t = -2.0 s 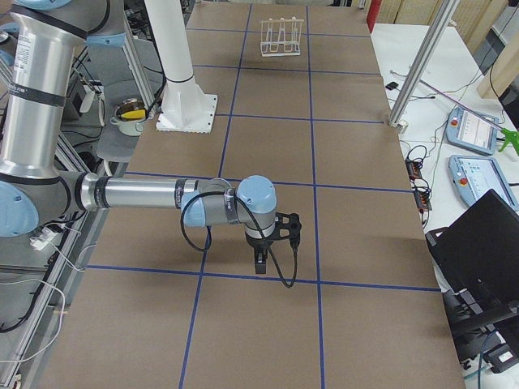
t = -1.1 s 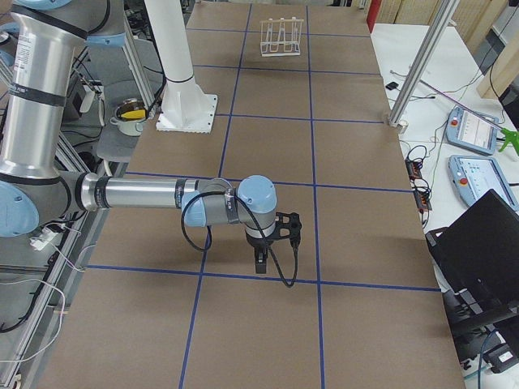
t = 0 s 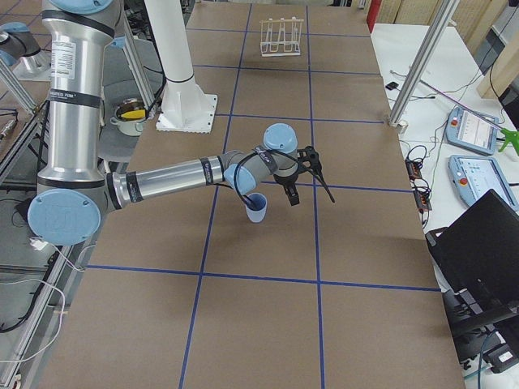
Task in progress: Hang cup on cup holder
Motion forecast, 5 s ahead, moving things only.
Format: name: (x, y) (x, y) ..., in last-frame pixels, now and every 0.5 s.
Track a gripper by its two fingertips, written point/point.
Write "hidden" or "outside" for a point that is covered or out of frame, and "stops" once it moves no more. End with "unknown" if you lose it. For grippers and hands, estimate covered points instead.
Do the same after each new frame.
light blue cup: (256, 207) (256, 207) (257, 206) (257, 203) (258, 199) (259, 197) hidden hidden hidden hidden (272, 33)
robot's left gripper: outside outside outside outside outside outside outside outside (303, 9)/(296, 2) (286, 21)/(282, 7) (268, 23)/(268, 2)
robot's right gripper: (284, 181)/(293, 203) (263, 187)/(271, 207) (259, 203)/(267, 222) (257, 208)/(264, 223) (258, 210)/(259, 211) (273, 189)/(273, 190) (292, 163)/(293, 164) (306, 120)/(306, 122) (303, 92)/(304, 93) (296, 63)/(296, 64) (278, 44)/(278, 45)

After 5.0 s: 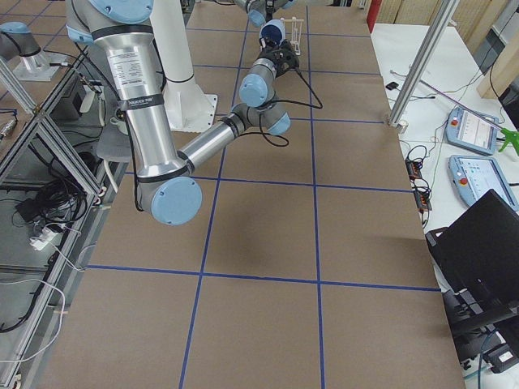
light blue cup: (272, 33) (265, 30) (257, 26) (250, 24) (251, 24) (253, 24) stops
robot's left gripper: (268, 23)/(268, 2) (260, 23)/outside (258, 24)/(260, 1) (258, 26)/(261, 3) (257, 26)/(259, 3) (255, 28)/(258, 6) stops
robot's right gripper: (278, 44)/(278, 45) (266, 36)/(267, 37) (258, 36)/(258, 37) (255, 35)/(256, 35) (257, 35)/(257, 36) (257, 36)/(258, 36) (258, 35)/(259, 36) (260, 34)/(260, 35) (259, 32)/(261, 34) (253, 26)/(265, 44) (260, 49)/(271, 69)

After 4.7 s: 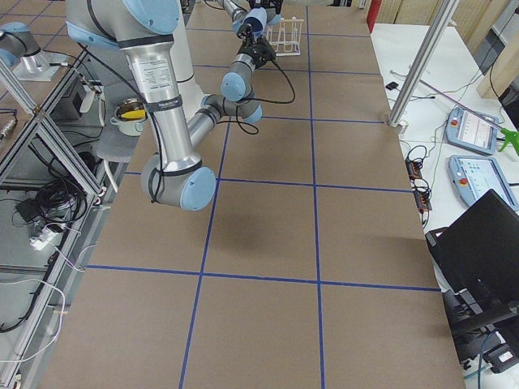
light blue cup: (255, 22) (257, 23) (261, 24) (274, 24) (284, 19) (291, 12) (294, 8) (295, 7) (297, 9) (299, 14) (300, 18)
robot's left gripper: (254, 26)/(256, 8) (255, 25)/(256, 8) (259, 29)/(259, 12) (272, 31)/(270, 17) (283, 18)/(280, 11) (291, 7)/(286, 6) outside/(289, 3) outside/(289, 3) (299, 2)/(292, 8) (303, 7)/(296, 13) (304, 12)/(297, 17)
robot's right gripper: (253, 32)/(266, 52) (272, 64)/(281, 85) (304, 101)/(308, 124) (316, 152)/(322, 174) (310, 193)/(320, 214) (301, 214)/(310, 237) (292, 234)/(299, 259) (284, 240)/(290, 266) stops

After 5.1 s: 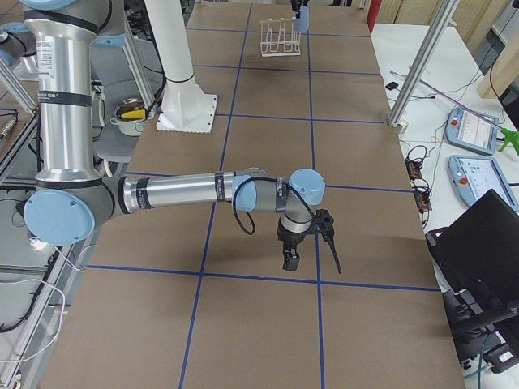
light blue cup: (301, 19) (301, 21) (300, 22) (301, 24) (302, 27) (300, 33) (299, 38) stops
robot's left gripper: (304, 13)/(297, 18) (303, 14)/(297, 19) (302, 15)/(296, 20) (303, 19)/(298, 24) (304, 20)/(298, 25) (305, 26)/(300, 31) (306, 26)/(299, 32) (309, 20)/(301, 26) outside/(308, 3) outside outside
robot's right gripper: (281, 240)/(286, 266) (281, 240)/(286, 267) (281, 240)/(286, 267) (281, 241)/(286, 267) (281, 241)/(286, 267) (281, 241)/(286, 267) (281, 241)/(286, 267) (281, 240)/(286, 267) (280, 243)/(285, 269) (276, 253)/(278, 282) (280, 255)/(282, 285)

